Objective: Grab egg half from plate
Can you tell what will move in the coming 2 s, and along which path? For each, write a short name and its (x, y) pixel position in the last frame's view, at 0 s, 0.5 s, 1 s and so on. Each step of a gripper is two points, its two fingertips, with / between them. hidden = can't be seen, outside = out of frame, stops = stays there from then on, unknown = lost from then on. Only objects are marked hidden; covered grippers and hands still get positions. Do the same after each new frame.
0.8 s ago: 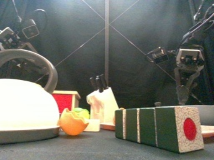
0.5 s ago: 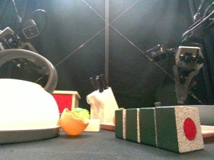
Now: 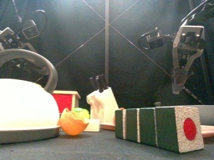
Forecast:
right gripper: (180, 85)/(176, 94) (193, 95)/(183, 104) (191, 107)/(178, 112) (188, 119)/(174, 119) (187, 129)/(171, 126)

